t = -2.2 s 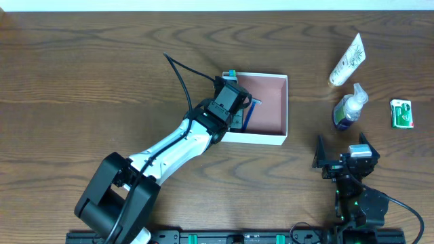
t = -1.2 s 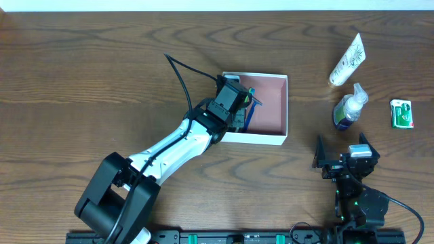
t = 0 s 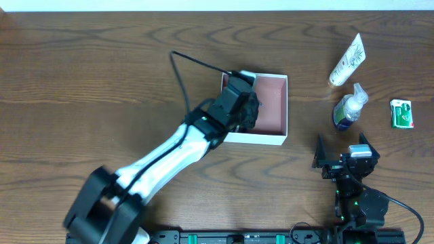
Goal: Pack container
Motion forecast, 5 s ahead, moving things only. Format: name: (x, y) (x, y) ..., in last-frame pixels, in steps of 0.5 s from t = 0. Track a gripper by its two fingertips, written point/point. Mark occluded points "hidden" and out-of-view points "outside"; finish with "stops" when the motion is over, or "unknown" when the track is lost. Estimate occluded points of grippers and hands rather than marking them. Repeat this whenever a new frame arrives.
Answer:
robot's left gripper: (251, 102)/(262, 106) (171, 95)/(209, 101) (82, 129)/(121, 112) (79, 144)/(109, 120) (86, 147)/(115, 124) stops
robot's right gripper: (319, 137)/(358, 134) (319, 137)/(358, 134) (319, 137)/(358, 134) (319, 137)/(357, 134) (330, 130)/(378, 121) (353, 73)/(405, 60) (342, 40)/(384, 27) (349, 43)/(389, 33) (347, 83)/(385, 77) (349, 89)/(387, 85) (339, 94)/(373, 93)

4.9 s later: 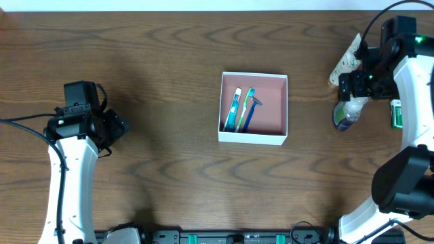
clear pump bottle with blue liquid: (349, 109) (349, 109) (349, 109) (349, 109) (348, 110) (347, 110) (337, 90) (321, 87) (302, 79) (286, 75) (282, 80)
robot's right gripper: (339, 97)/(374, 95) (340, 95)/(370, 95) (346, 97)/(364, 97) (346, 101)/(363, 101) (350, 101)/(360, 101) (352, 102)/(361, 102) (340, 78)/(349, 78) (329, 78)/(338, 77) (315, 68)/(324, 67) (291, 65)/(299, 63) (284, 64)/(292, 63)

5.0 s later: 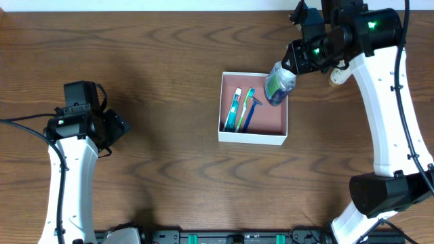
clear pump bottle with blue liquid: (282, 80) (294, 89) (292, 84) (284, 82) (280, 81) (278, 81) (273, 85) stops
robot's right gripper: (284, 64)/(292, 63) (289, 64)/(297, 63) (288, 58)/(296, 57) (281, 60)/(290, 59) (277, 59)/(285, 59) (275, 61)/(285, 59) (270, 68)/(280, 67) (273, 71)/(283, 69) (270, 70)/(285, 67) (294, 47)/(318, 44) (408, 79)/outside

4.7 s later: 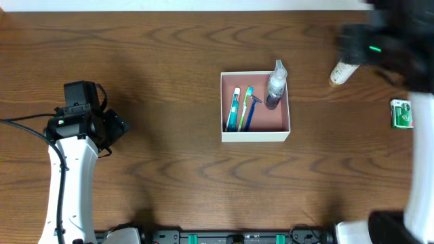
robot's right gripper: (344, 40)/(375, 40) (417, 86)/outside (393, 98)/(431, 103) (399, 112)/(433, 116) (391, 118)/(422, 121) (390, 111)/(421, 114) (387, 110)/(418, 112) (385, 112)/(415, 114) stops

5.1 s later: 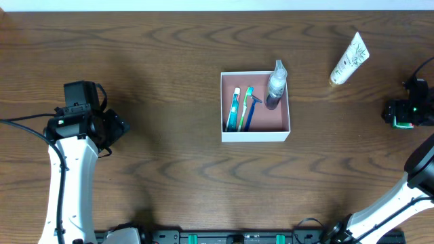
green soap pack: (401, 114) (401, 114) (401, 114) (402, 113) (408, 95) (403, 41) (344, 38) (289, 65) (266, 88) (258, 94) (257, 98)
robot's right gripper: (384, 115)/(414, 117) (384, 117)/(414, 118) (388, 116)/(413, 117) (394, 114)/(408, 115) (400, 98)/(413, 101) (400, 36)/(414, 39) (327, 38)/(344, 39) (275, 67)/(291, 66) (255, 92)/(270, 92) (251, 95)/(265, 96) (251, 99)/(265, 99)

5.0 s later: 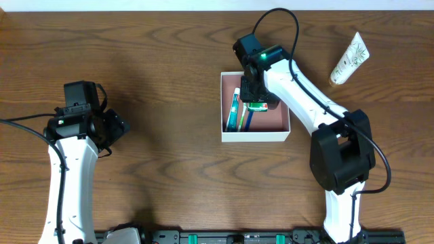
green soap pack: (257, 98) (257, 103) (256, 103) (256, 102) (256, 102) (256, 102) (260, 105) (263, 107) stops
robot's right gripper: (251, 99)/(265, 99) (251, 105)/(264, 105) (250, 105)/(263, 105) (249, 104)/(263, 104) (248, 103)/(264, 104) (247, 103)/(265, 103) (245, 91)/(265, 90) (279, 38)/(311, 38) (363, 44)/(397, 48) (354, 53)/(382, 49) (353, 55)/(354, 55)

